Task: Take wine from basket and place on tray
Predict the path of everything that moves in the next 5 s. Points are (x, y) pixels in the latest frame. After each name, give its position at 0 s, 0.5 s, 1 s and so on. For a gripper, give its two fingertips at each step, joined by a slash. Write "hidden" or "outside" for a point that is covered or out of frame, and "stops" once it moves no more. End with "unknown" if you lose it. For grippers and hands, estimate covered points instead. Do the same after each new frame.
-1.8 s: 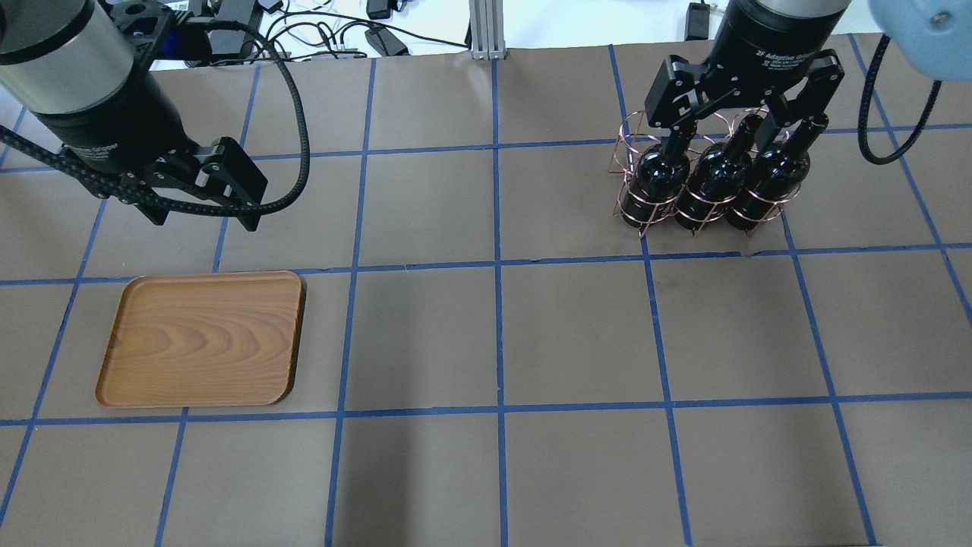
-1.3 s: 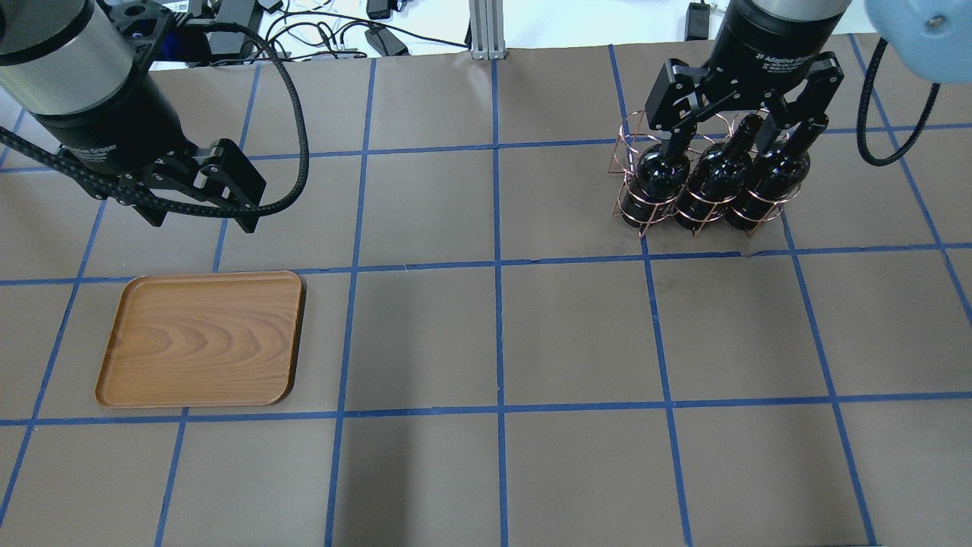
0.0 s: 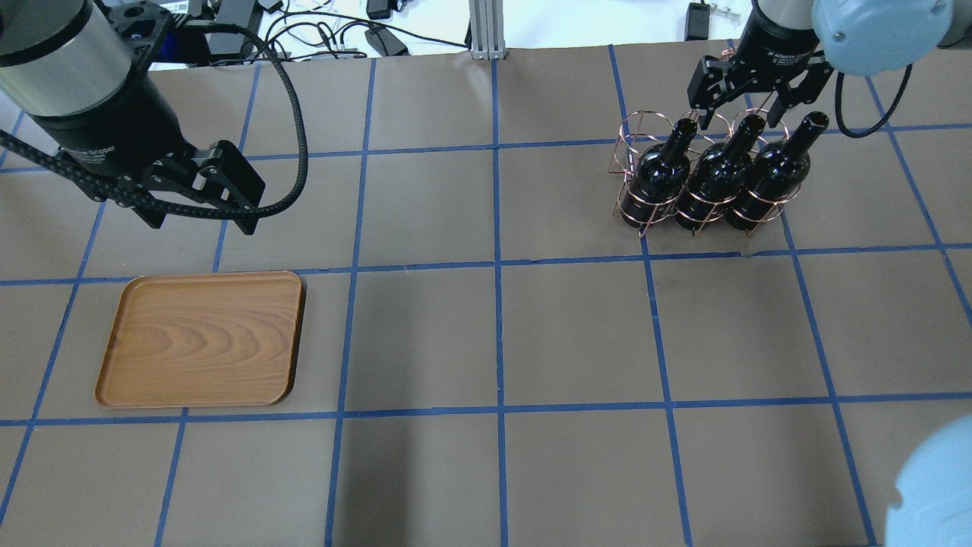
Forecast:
dark wine bottle: (717, 178) (721, 175) (731, 174) (750, 176) (681, 213) (560, 258) (461, 287) (379, 323) (356, 336) (356, 341) (355, 345)
robot's left gripper: (164, 220)/(249, 225) (165, 220)/(250, 225) (164, 220)/(249, 225) (167, 219)/(252, 225) (155, 218)/(240, 221) (143, 216)/(228, 219) (115, 215)/(201, 213) (109, 216)/(195, 213) (106, 216)/(192, 213) (80, 217)/(164, 215) (108, 214)/(191, 215)
robot's right gripper: (706, 120)/(772, 118) (720, 137)/(754, 135) (743, 117)/(768, 115) (777, 75)/(807, 72) (718, 181)/(748, 181) (548, 216)/(574, 219) (416, 240)/(440, 246) (346, 284)/(369, 292) (325, 303)/(357, 313) (335, 270)/(403, 290) (492, 187)/(573, 196)

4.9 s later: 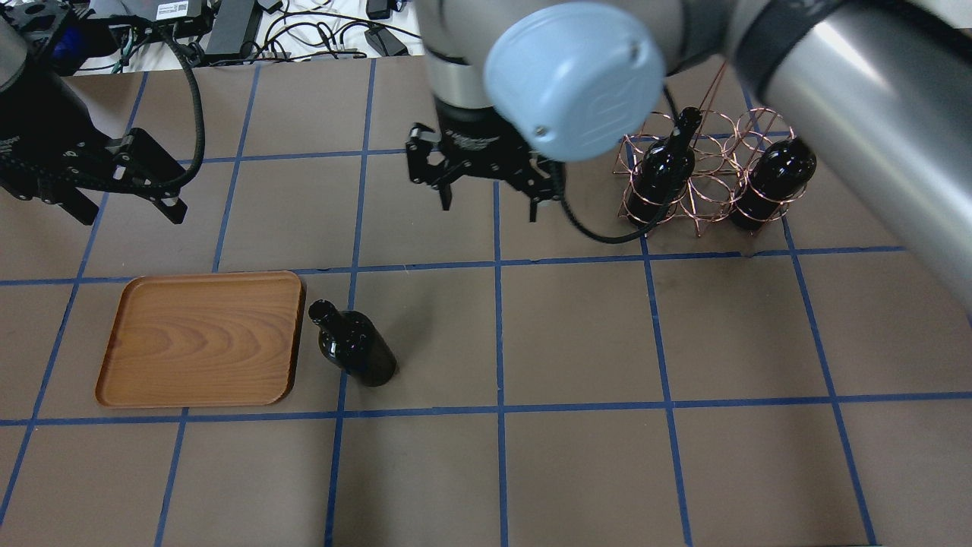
robot's left gripper: (96, 216)/(179, 215) (185, 227)/(267, 234) (261, 277)/(335, 288) (282, 301)/(352, 313) (291, 301)/(359, 313) (302, 305)/(356, 315) (307, 303)/(357, 312) (311, 305)/(352, 312) (315, 306)/(348, 312) (325, 307)/(337, 309) (326, 304)/(341, 307)
robot's right gripper: (452, 204)/(530, 215) (600, 153)/(685, 153) (622, 154)/(706, 153) (623, 157)/(707, 155) (631, 176)/(717, 173) (632, 164)/(717, 161) (630, 144)/(715, 141) (630, 143)/(715, 140) (628, 143)/(713, 141) (627, 143)/(711, 140) (656, 128)/(742, 124)

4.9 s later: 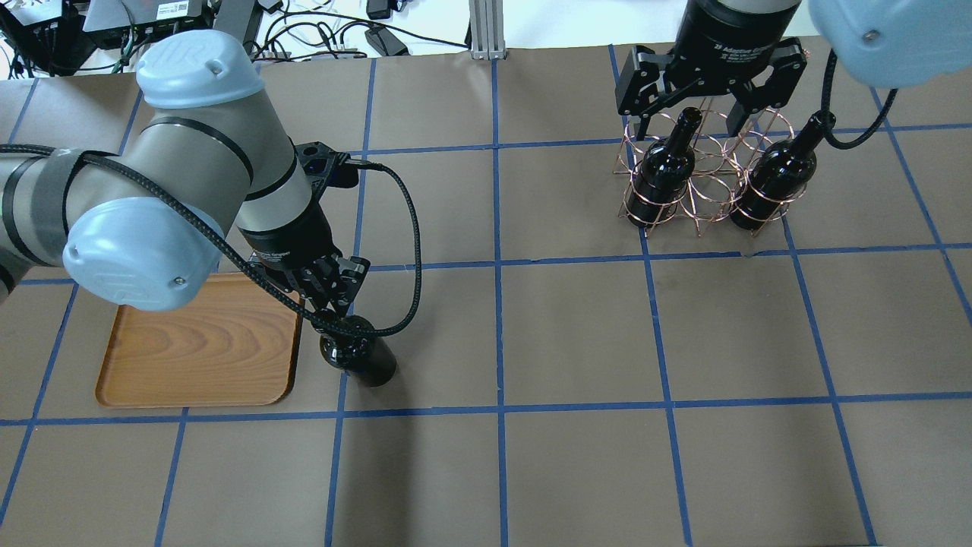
dark wine bottle: (355, 345) (355, 345) (355, 345) (355, 345) (353, 343) (348, 337) (302, 301) (209, 272) (170, 296) (154, 310) (153, 317)
robot's left gripper: (331, 306)/(335, 307) (304, 294)/(359, 303) (301, 303)/(358, 312) (313, 311)/(351, 317) (321, 312)/(343, 316) (315, 306)/(337, 309) (272, 264)/(295, 269) (161, 234)/(183, 239) (107, 259)/(126, 265) (97, 270)/(116, 276) (98, 276)/(116, 282)
robot's right gripper: (643, 132)/(728, 129) (677, 126)/(765, 121) (679, 141)/(765, 136) (677, 135)/(762, 132) (662, 133)/(746, 136) stops

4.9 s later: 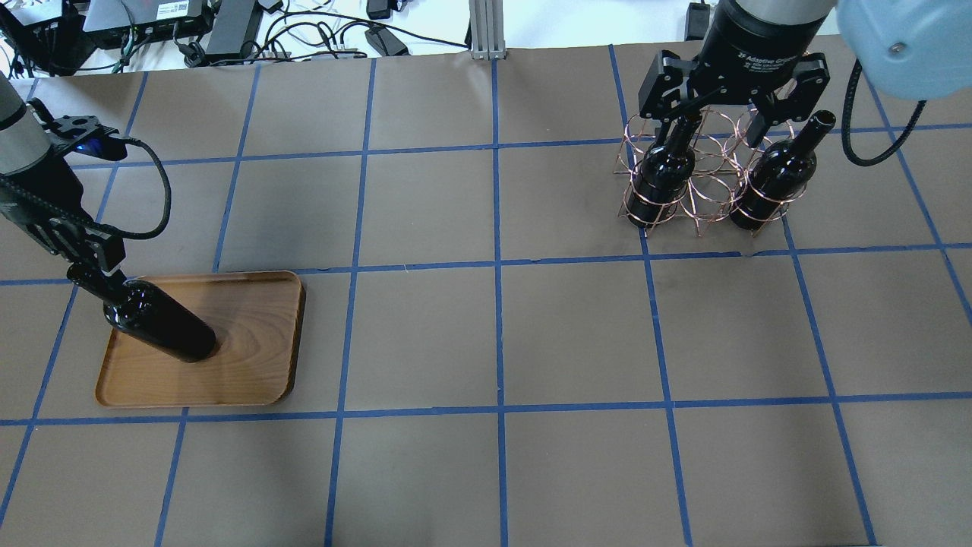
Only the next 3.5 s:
robot's left gripper: (97, 276)/(115, 281) (101, 276)/(119, 282) (84, 259)/(135, 273) (140, 213)/(213, 225) (230, 205)/(309, 212) (244, 211)/(325, 212) (241, 215)/(323, 215) (241, 219)/(322, 219)

